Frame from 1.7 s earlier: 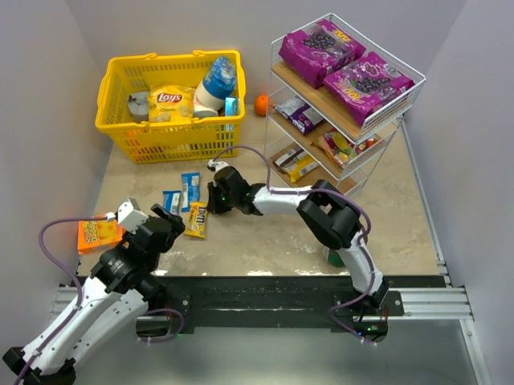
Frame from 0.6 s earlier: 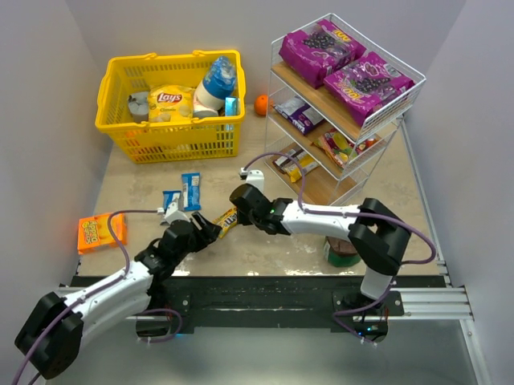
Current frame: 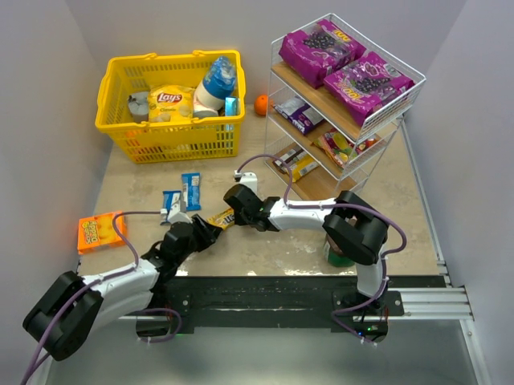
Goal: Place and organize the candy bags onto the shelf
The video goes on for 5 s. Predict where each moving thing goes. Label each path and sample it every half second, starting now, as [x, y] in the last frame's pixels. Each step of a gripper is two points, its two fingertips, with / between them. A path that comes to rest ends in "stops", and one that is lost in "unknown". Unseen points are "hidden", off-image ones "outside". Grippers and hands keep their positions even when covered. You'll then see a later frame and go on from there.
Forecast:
yellow M&M's candy bag: [225, 218] [225, 217] [225, 217] [227, 217] [239, 212] hidden hidden hidden hidden [314, 175] [314, 175]
robot's left gripper: [213, 232]/[221, 228] [214, 226]/[217, 224] [213, 224]/[219, 220] [215, 223]/[215, 223] [222, 220]/[222, 220] [264, 197]/[264, 197] [305, 179]/[305, 179] [303, 179]/[303, 179] [302, 185]/[303, 183] [298, 194]/[305, 182] [247, 208]/[260, 195]
robot's right gripper: [237, 215]/[241, 215] [237, 215]/[241, 214] [237, 214]/[240, 214] [247, 217]/[250, 217] [248, 196]/[262, 194] [259, 189]/[276, 184] [279, 196]/[295, 191] [285, 201]/[302, 197] [286, 201]/[302, 197] [287, 197]/[304, 194] [262, 192]/[290, 186]

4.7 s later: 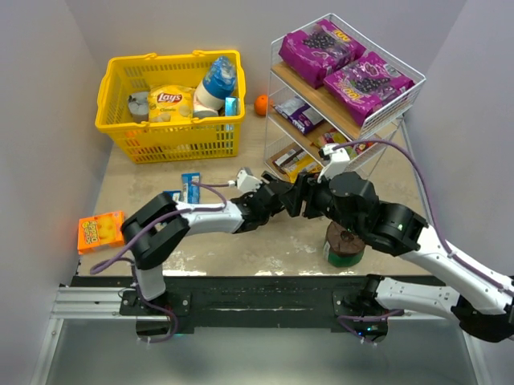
blue candy bag: [171, 207] [171, 207] [171, 207] [171, 207] [172, 208] [174, 211] [198, 206] [237, 208] hidden hidden hidden
robot's left gripper: [279, 198]/[290, 184] [205, 215]/[220, 201] [156, 236]/[168, 219] [165, 225]/[172, 209] [170, 221]/[173, 214] [172, 223]/[172, 223] [184, 207]/[184, 207] [228, 215]/[228, 215] [278, 192]/[278, 192] [315, 188]/[315, 188] [315, 196]/[315, 196]
robot's right gripper: [280, 196]/[298, 192] [235, 190]/[264, 184] [208, 194]/[235, 188] [214, 193]/[241, 188] [218, 192]/[243, 188] [220, 190]/[246, 185] [224, 183]/[250, 178] [239, 192]/[266, 187] [258, 186]/[284, 180] [271, 187]/[297, 180] [273, 189]/[299, 182]

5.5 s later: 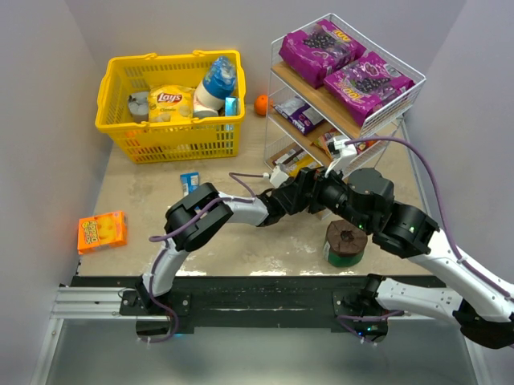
robot's left gripper: [315, 196]/[317, 195] [308, 204]/[319, 194] [264, 214]/[279, 202] [204, 223]/[213, 207] [187, 217]/[194, 200] [192, 210]/[194, 205] [194, 204]/[196, 199] [194, 205]/[194, 205] [183, 205]/[184, 204] [170, 205]/[175, 198] [175, 210]/[183, 200]
robot's right gripper: [273, 190]/[299, 182] [273, 191]/[299, 183] [260, 192]/[287, 185] [231, 196]/[257, 189] [223, 198]/[248, 192] [225, 193]/[250, 187] [229, 192]/[255, 186] [230, 193]/[256, 187] [208, 202]/[232, 196] [194, 202]/[208, 197] [204, 200]/[204, 200]

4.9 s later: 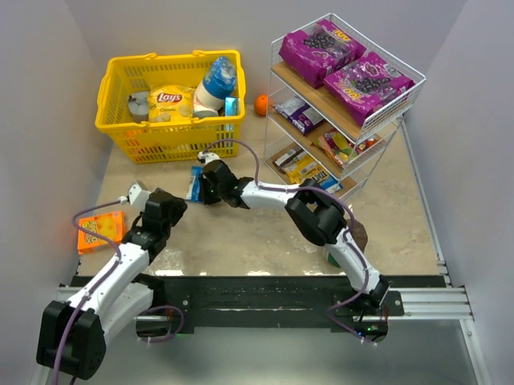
blue candy bag: [195, 184] [219, 203] [220, 202] [220, 202] [221, 202] [222, 204] [228, 201] [260, 196] [300, 196] [319, 202] [328, 201]
robot's left gripper: [174, 209]/[181, 200] [193, 213]/[202, 205] [201, 221]/[210, 214] [209, 220]/[215, 212] [209, 217]/[213, 210] [215, 213]/[217, 210] [222, 211]/[222, 211] [251, 197]/[251, 197] [302, 192]/[302, 192] [317, 205]/[317, 205] [323, 204]/[323, 204]
robot's right gripper: [200, 198]/[201, 198] [215, 224]/[227, 223] [232, 200]/[234, 200] [229, 195]/[229, 195] [230, 197]/[230, 197] [232, 199]/[232, 199] [229, 196]/[234, 195] [233, 192]/[248, 181] [246, 197]/[260, 185] [258, 196]/[273, 185] [261, 197]/[277, 187]

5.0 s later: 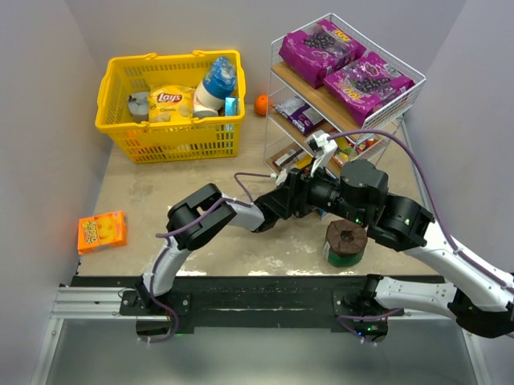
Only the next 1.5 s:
robot's left gripper: [323, 204]/[323, 204] [321, 208]/[326, 205] [307, 213]/[323, 203] [247, 209]/[270, 204]
robot's right gripper: [261, 197]/[277, 187] [261, 197]/[277, 187] [259, 198]/[279, 186] [285, 187]/[313, 178]

